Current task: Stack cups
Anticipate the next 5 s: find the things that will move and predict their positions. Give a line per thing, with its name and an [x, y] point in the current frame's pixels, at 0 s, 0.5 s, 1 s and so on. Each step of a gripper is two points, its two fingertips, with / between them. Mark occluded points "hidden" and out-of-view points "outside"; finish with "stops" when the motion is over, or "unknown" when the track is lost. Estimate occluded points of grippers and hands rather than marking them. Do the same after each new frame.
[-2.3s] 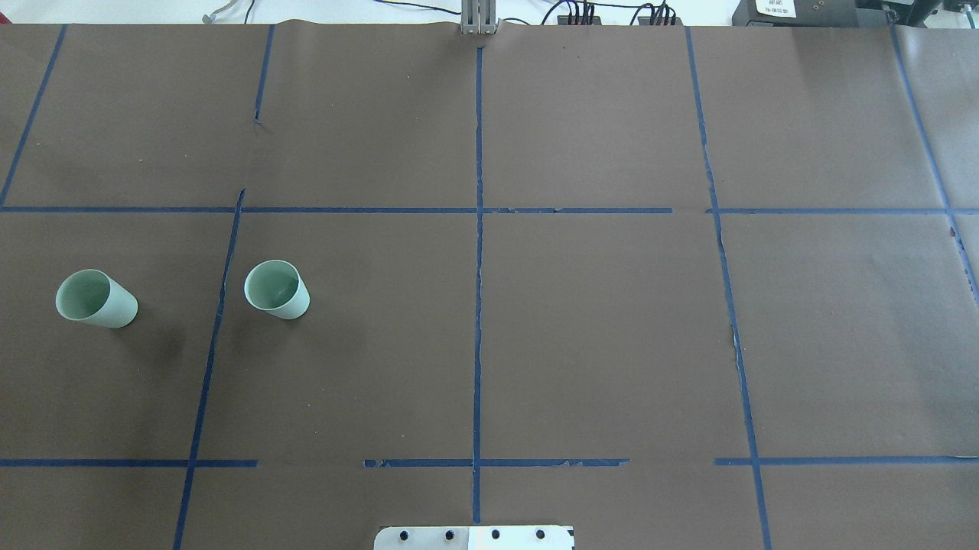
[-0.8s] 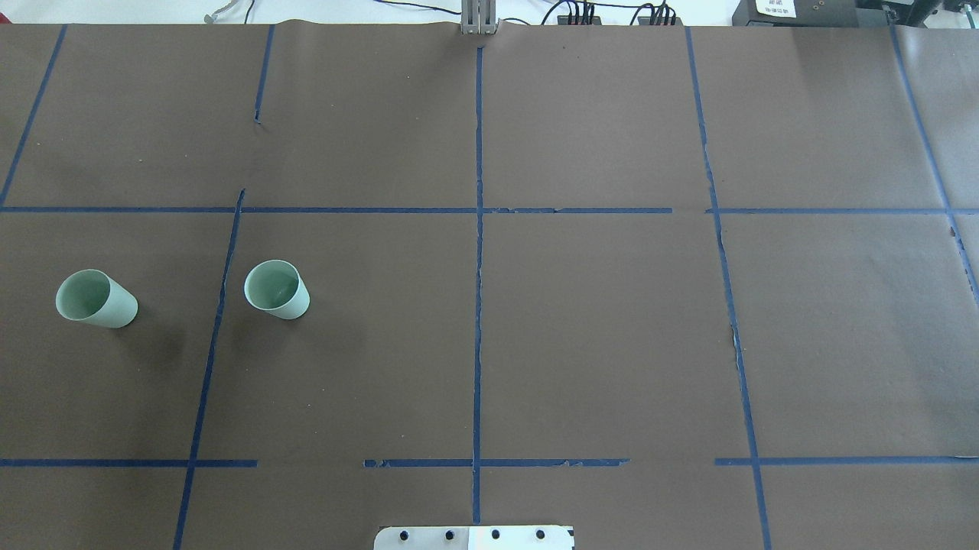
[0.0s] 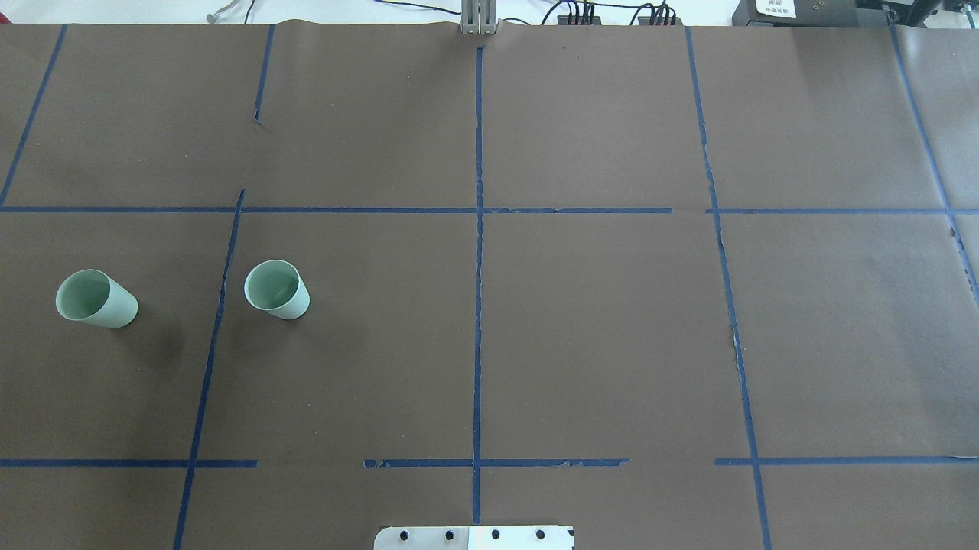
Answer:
pale green cup: [96, 299] [96, 299] [96, 299] [96, 299] [96, 299] [97, 299] [108, 283] [138, 237] [179, 249] [219, 261] [251, 271]
robot's left gripper: outside outside outside/[29, 255] outside/[60, 278] [16, 299]/[77, 294] [43, 306]/[84, 304] [81, 293]/[82, 293] [108, 251]/[110, 250] [194, 268]/[196, 267] [218, 285]/[220, 284] [222, 287]/[223, 286]

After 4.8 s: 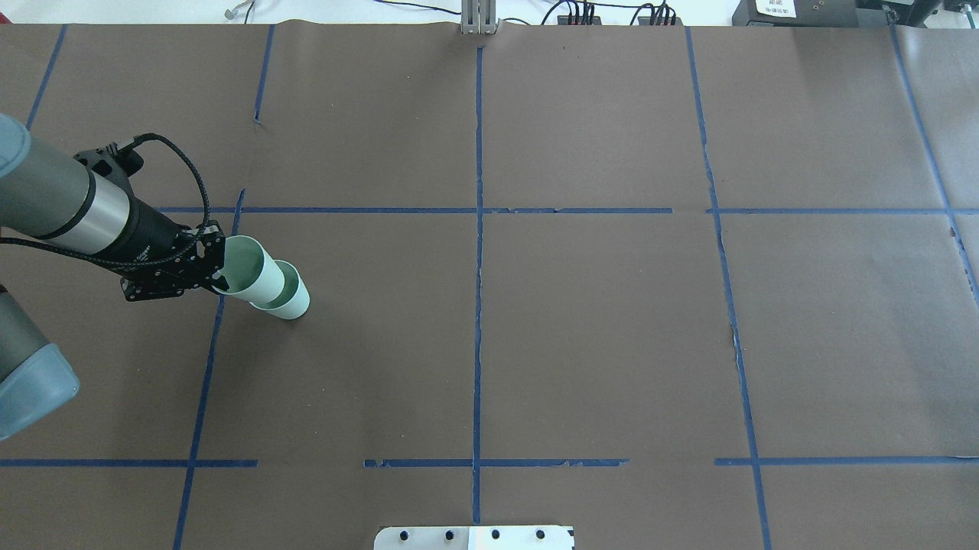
pale green cup: [248, 269] [257, 277] [267, 285] stops
robot's left gripper: [221, 287]/[223, 286] [222, 287]/[225, 285] [204, 296]/[242, 272] [157, 263]/[205, 239] outside/[23, 226] outside outside outside stops

